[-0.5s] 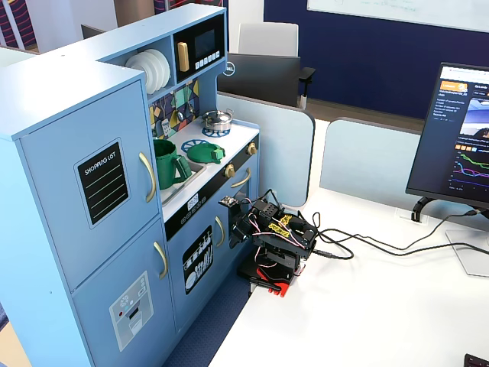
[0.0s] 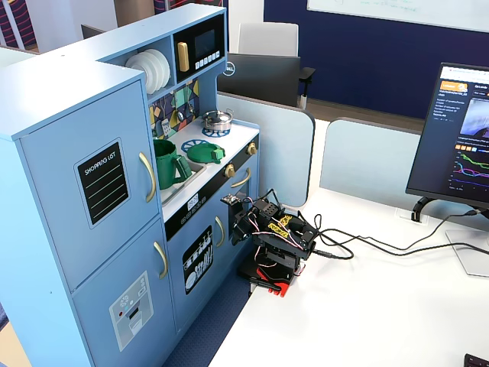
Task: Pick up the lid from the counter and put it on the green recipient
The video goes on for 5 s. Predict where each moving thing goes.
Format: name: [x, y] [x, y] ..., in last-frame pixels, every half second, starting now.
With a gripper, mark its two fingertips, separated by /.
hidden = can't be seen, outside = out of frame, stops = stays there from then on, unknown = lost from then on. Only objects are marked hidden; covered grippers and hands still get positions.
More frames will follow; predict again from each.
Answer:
green lid: [205, 153] [205, 153] [205, 153] [204, 153] [203, 153] [192, 133] [172, 134] [164, 140] [162, 143] stops
black robot gripper: [231, 247]/[232, 245] [222, 207]/[224, 205] [213, 166]/[216, 165] [210, 156]/[214, 154] [208, 153]/[214, 150] [197, 133]/[204, 130] [180, 133]/[186, 130] [171, 139]/[178, 134] [166, 143]/[175, 137] [162, 148]/[175, 137] [175, 163]/[190, 150]

